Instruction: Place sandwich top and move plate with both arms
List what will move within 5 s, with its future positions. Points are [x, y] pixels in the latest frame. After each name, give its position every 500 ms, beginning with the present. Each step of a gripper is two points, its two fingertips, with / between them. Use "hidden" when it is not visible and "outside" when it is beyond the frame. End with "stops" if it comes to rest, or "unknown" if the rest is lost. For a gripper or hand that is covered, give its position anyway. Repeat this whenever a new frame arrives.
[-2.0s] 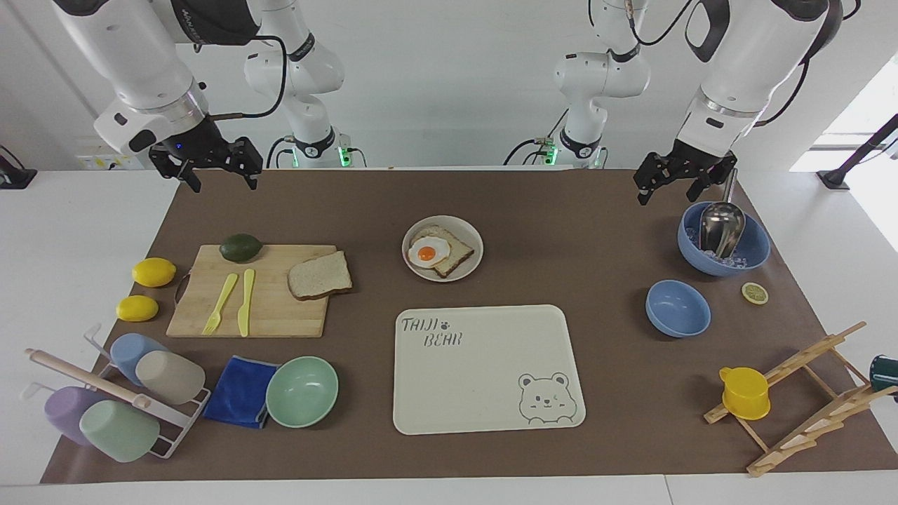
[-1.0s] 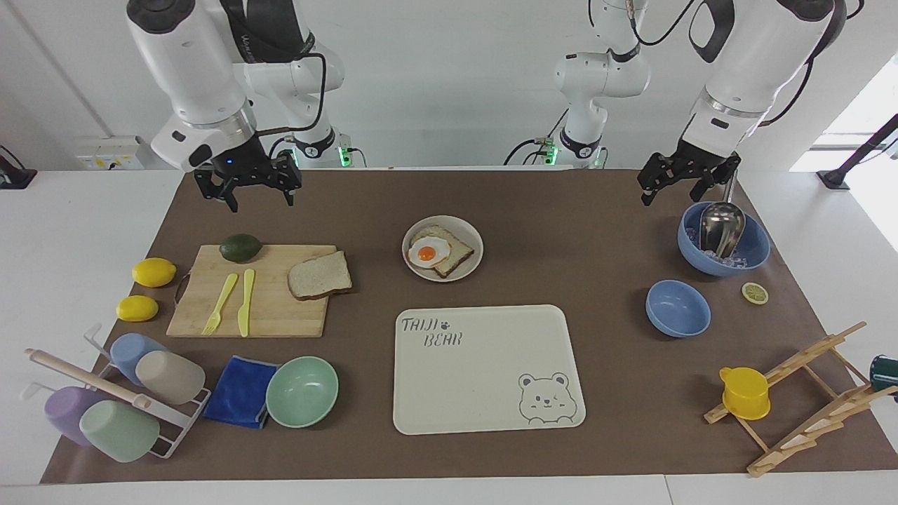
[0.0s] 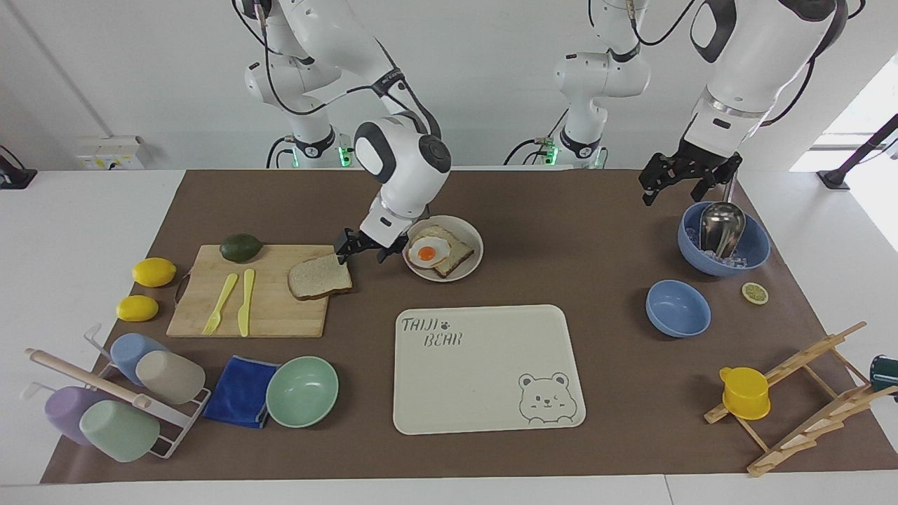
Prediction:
plain bread slice: [320, 275] [320, 275] [320, 275] [320, 275] [320, 275] [317, 276] [321, 275] [365, 257] [428, 245] [435, 250] [436, 249]
robot's right gripper: [341, 262]/[377, 261] [342, 273]/[375, 271] [334, 275]/[366, 272] [325, 277]/[355, 274] [322, 276]/[351, 274] [324, 276]/[347, 273] [336, 274]/[342, 273] [413, 233]/[416, 233] [447, 239]/[449, 238] [452, 243]/[457, 242] [437, 242]/[469, 239]

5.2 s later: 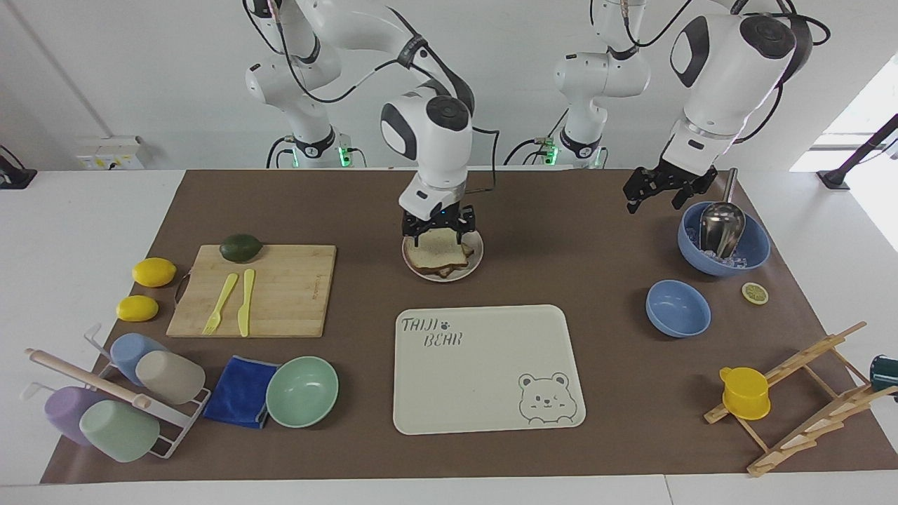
robot's left gripper: [634, 210]/[675, 206] [600, 221]/[640, 219] [526, 223]/[563, 225] [490, 233]/[526, 234] [481, 237]/[514, 236] [468, 246]/[498, 244] [467, 248]/[492, 247] [471, 248]/[481, 247] [476, 248]/[477, 248] [484, 252]/[486, 252] [490, 250]/[492, 250]
robot's right gripper: [419, 244]/[458, 242] [328, 220]/[373, 223] [257, 196]/[305, 196] [253, 193]/[301, 193] [240, 196]/[289, 195] [234, 196]/[283, 195] [218, 195]/[267, 196] [205, 188]/[254, 190] stops

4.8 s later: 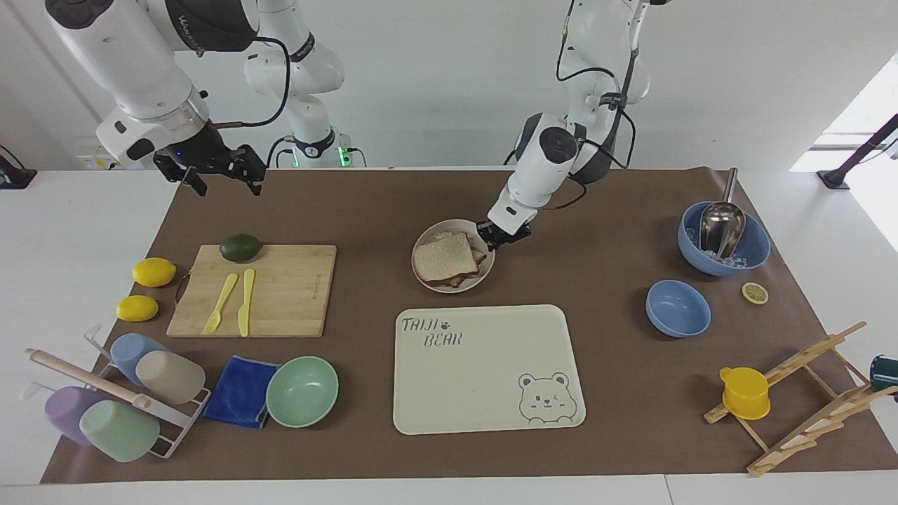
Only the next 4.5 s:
plain bread slice: [445, 258] [447, 260] [477, 302] [486, 349] [489, 366] stops
round white plate: [453, 255] [455, 257] [483, 298] [491, 342] [493, 360] stops
bread slice with fried egg: [452, 261] [454, 262] [481, 302] [488, 346] [490, 362] stops
robot's left gripper: [489, 251]/[490, 251] [494, 253]/[495, 253] [525, 289]/[526, 289] [535, 339]/[536, 339] [533, 348]/[535, 348] [526, 349]/[554, 346] [601, 323]/[641, 319] [641, 259]/[685, 254] [666, 187]/[711, 185] [643, 187]/[687, 185]
robot's right gripper: [206, 192]/[256, 192] [205, 192]/[256, 191] [221, 174]/[271, 173] stops

